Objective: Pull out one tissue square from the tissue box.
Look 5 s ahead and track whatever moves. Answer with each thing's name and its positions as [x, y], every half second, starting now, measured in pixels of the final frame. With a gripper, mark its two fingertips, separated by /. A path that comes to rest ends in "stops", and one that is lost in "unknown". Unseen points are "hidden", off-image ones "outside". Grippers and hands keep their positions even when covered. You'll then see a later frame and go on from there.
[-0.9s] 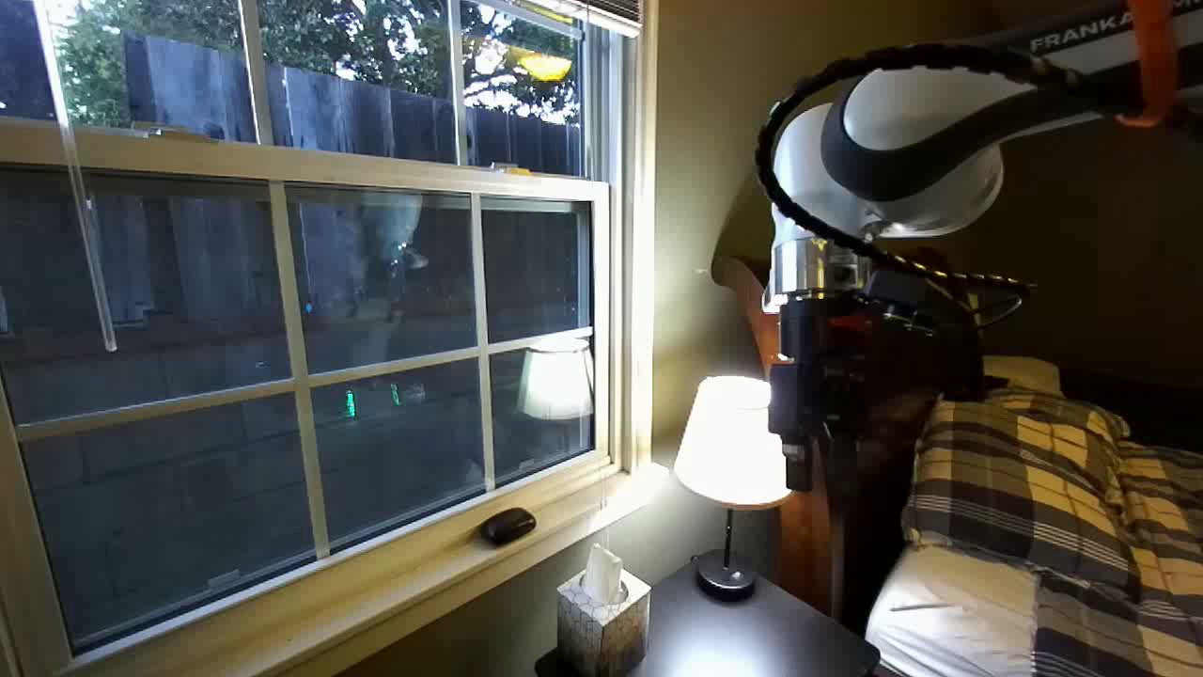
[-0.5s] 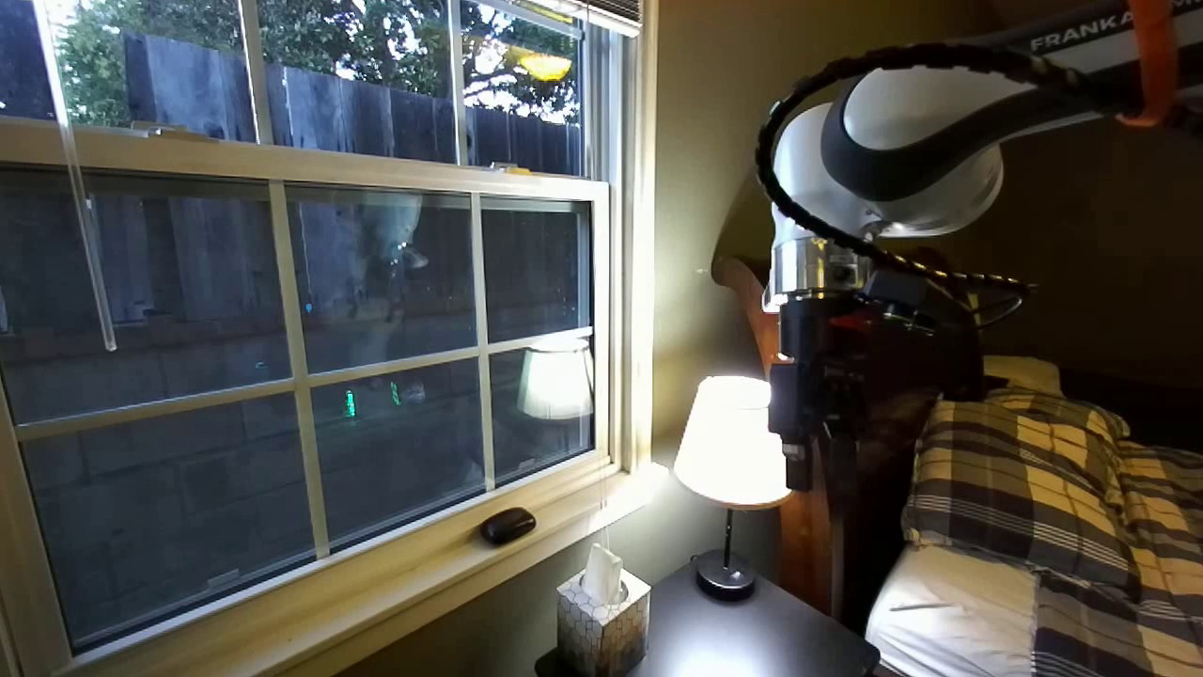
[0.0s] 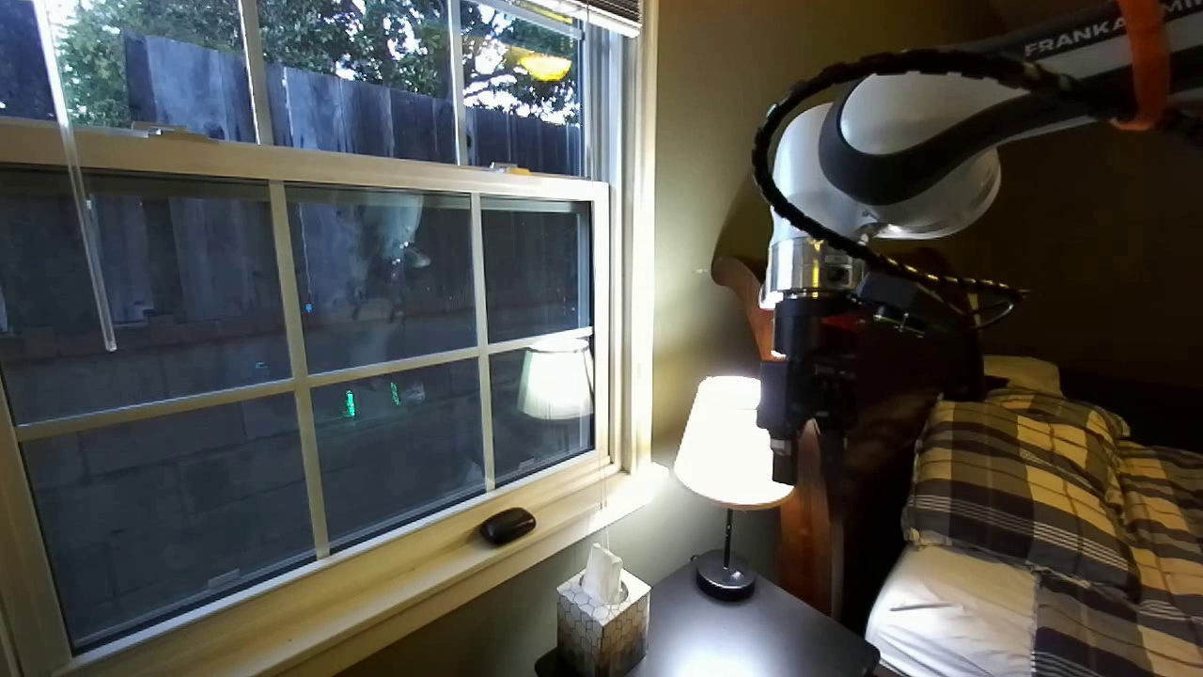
gripper: [831, 477]/[788, 485] [754, 486]/[712, 500] [689, 510]/[656, 538] [672, 517]/[640, 549] [672, 515]/[639, 547] [660, 521]/[628, 552] [644, 533]/[613, 564] [623, 539]/[594, 569] [610, 549]/[591, 568] [609, 549]/[602, 556] [605, 549]/[604, 549]

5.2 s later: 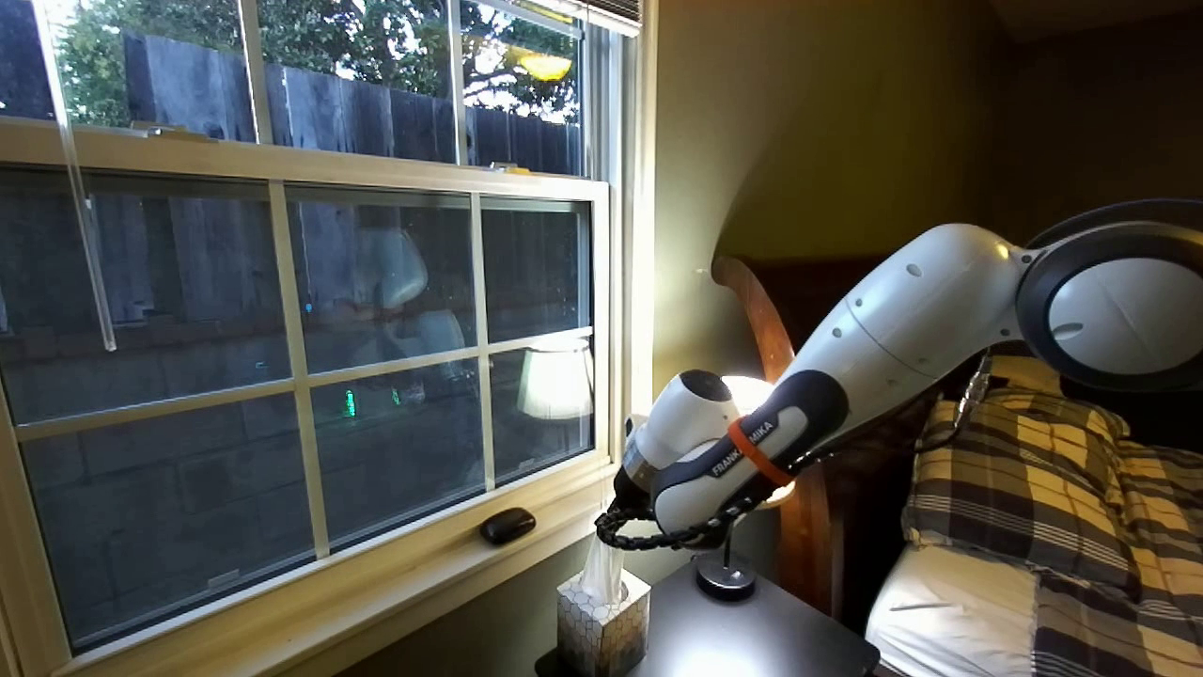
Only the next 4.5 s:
white tissue: [603, 566] [609, 547] [613, 536] [651, 548] [712, 581] [750, 616] [726, 634] [716, 641] stops
gripper: [606, 536]/[605, 536] [606, 493]/[605, 493] [620, 465]/[620, 465] [648, 468]/[648, 468] [712, 488]/[712, 488] [740, 538]/[740, 538] [724, 564]/[724, 564] [728, 571]/[728, 571] [736, 566]/[716, 584] [724, 553]/[681, 582]

